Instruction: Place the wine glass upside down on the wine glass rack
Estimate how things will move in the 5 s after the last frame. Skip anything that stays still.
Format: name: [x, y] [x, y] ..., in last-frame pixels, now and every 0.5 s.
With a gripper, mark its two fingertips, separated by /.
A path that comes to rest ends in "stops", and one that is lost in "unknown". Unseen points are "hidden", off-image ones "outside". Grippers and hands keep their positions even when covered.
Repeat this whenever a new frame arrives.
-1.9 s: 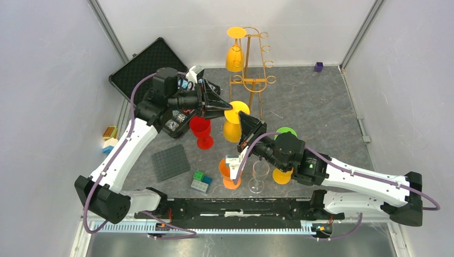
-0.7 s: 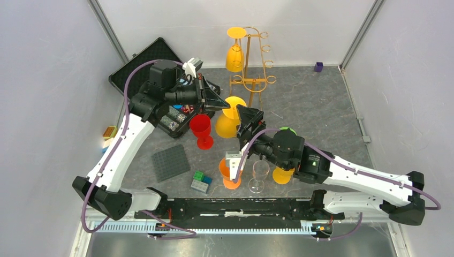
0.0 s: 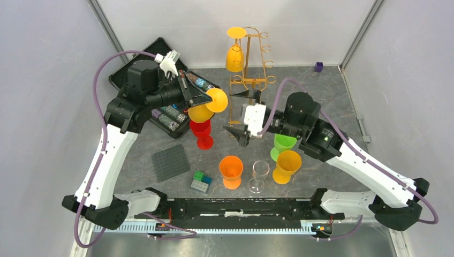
yellow wine glass: [206, 107] [206, 105] [205, 102] [207, 90] [212, 79] [218, 71] [225, 62] [230, 60] [233, 61] [234, 63] [235, 65]
robot's left gripper: [212, 98]/[212, 98] [210, 97]/[210, 97] [211, 93]/[211, 93] [209, 81]/[209, 81] [207, 63]/[207, 63] [212, 54]/[212, 54] [219, 43]/[219, 43] [225, 42]/[225, 42] [228, 43]/[228, 43] [232, 45]/[232, 45] [231, 54]/[232, 46]
robot's right gripper: [223, 125]/[228, 96] [232, 94]/[240, 67] [264, 62]/[278, 52] [288, 64]/[309, 61] [287, 84]/[309, 82] [289, 88]/[310, 85] [290, 91]/[312, 87] stops

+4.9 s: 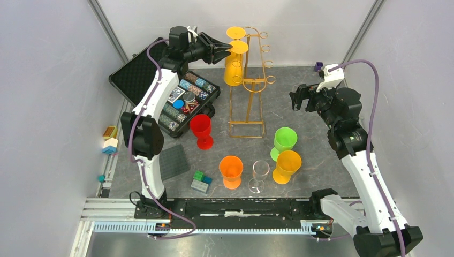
red wine glass: [201, 131] [201, 131] [201, 131] [201, 131] [201, 131] [201, 132] [201, 133] [198, 110] [194, 73] [204, 53] [231, 60]
robot's left gripper: [231, 52]/[232, 47] [226, 57]/[229, 47] [210, 77]/[216, 69] [200, 114]/[209, 107] [207, 125]/[218, 123] [208, 129]/[214, 129] [211, 131]/[211, 131] [206, 108]/[206, 108] [195, 77]/[195, 77] [201, 56]/[201, 56] [229, 61]/[229, 61]
robot's right gripper: [292, 92]/[314, 87] [292, 92]/[314, 87] [291, 92]/[314, 87] [289, 95]/[311, 90] [289, 95]/[311, 90] [289, 95]/[311, 90] [289, 95]/[311, 90] [289, 90]/[311, 85] [286, 82]/[308, 77] [278, 79]/[296, 71] [271, 78]/[284, 66]

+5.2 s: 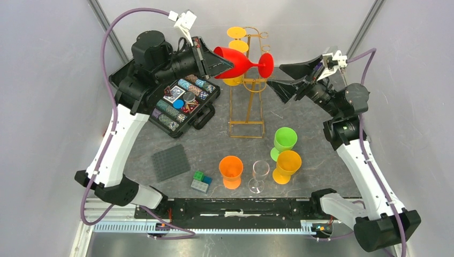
red wine glass: [240, 63] [246, 70] [249, 77] [258, 75] [260, 77] [254, 85] [233, 105] [219, 121] [224, 127] [231, 124] [233, 123]
robot's left gripper: [234, 64]/[234, 64] [240, 67]/[240, 67] [241, 72]/[243, 73] [235, 70]/[242, 72] [214, 67]/[221, 64] [204, 80]/[212, 72] [202, 86]/[210, 77] [202, 88]/[210, 80] [208, 95]/[214, 87] [222, 103]/[225, 97] [233, 110]/[235, 106]
robot's right gripper: [268, 79]/[280, 65] [268, 77]/[276, 68] [275, 70]/[275, 70] [284, 67]/[284, 67] [293, 66]/[293, 66] [284, 70]/[284, 70] [250, 84]/[250, 84] [235, 98]/[235, 98] [233, 115]/[233, 115] [236, 116]/[236, 116] [238, 116]/[238, 116]

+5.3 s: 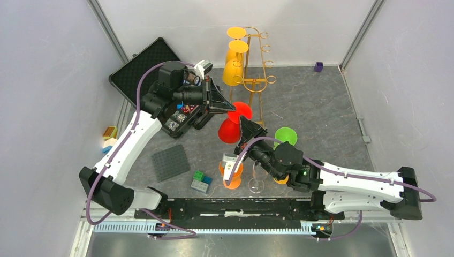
red wine glass: [233, 124] [233, 124] [228, 121] [215, 114] [205, 107] [205, 100] [216, 88] [224, 80] [231, 73] [233, 71] [236, 74]
robot's left gripper: [236, 110]/[236, 109] [236, 112]/[236, 112] [232, 109]/[232, 109] [220, 104]/[220, 104] [211, 98]/[211, 98] [207, 87]/[207, 87] [215, 70]/[215, 70] [219, 61]/[219, 61] [224, 53]/[224, 53] [228, 55]/[228, 55] [230, 56]/[230, 56]
robot's right gripper: [238, 117]/[238, 117] [238, 120]/[240, 112] [232, 128]/[235, 112] [230, 117]/[242, 93] [245, 90]/[263, 69] [281, 74]/[302, 69] [283, 78]/[305, 74] [285, 79]/[307, 75] stops

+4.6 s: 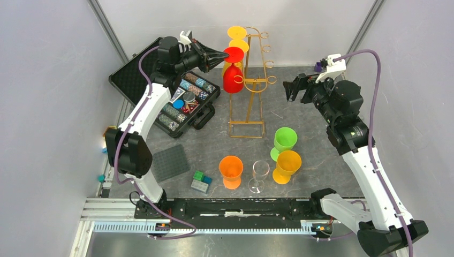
orange wine glass: [231, 171] [231, 171] [231, 171] [231, 171] [231, 171] [231, 171] [231, 171] [230, 171] [227, 170] [224, 165] [219, 148]
robot's left gripper: [229, 55]/[229, 55] [232, 59]/[232, 59] [233, 62]/[233, 58] [226, 75]/[230, 65] [216, 89]/[222, 80] [219, 129]/[228, 123] [231, 156]/[242, 156] [234, 166]/[244, 167] [237, 171]/[241, 172] [237, 168]/[238, 168] [225, 143]/[225, 143]

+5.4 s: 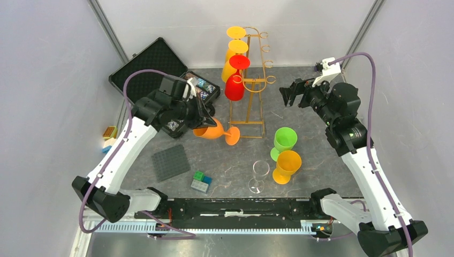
orange wine glass: [214, 131] [229, 108] [238, 87] [238, 79] [238, 78] [242, 79] [253, 75] [234, 95] [217, 123] [221, 128] [225, 124]
robot's left gripper: [216, 125]/[216, 125] [226, 104]/[226, 104] [224, 81]/[224, 81] [223, 73]/[223, 73] [222, 72]/[222, 72] [223, 76]/[223, 71] [218, 75]/[216, 67] [214, 84]/[214, 76] [211, 91]/[213, 82] [214, 101]/[215, 94] [227, 112]/[228, 111]
robot's right gripper: [281, 87]/[303, 82] [279, 86]/[300, 79] [276, 80]/[296, 69] [268, 78]/[282, 66] [260, 79]/[266, 74] [268, 73]/[268, 73] [289, 63]/[289, 63] [266, 73]/[266, 73] [233, 101]/[233, 101] [228, 117]/[228, 117] [230, 117]/[230, 117]

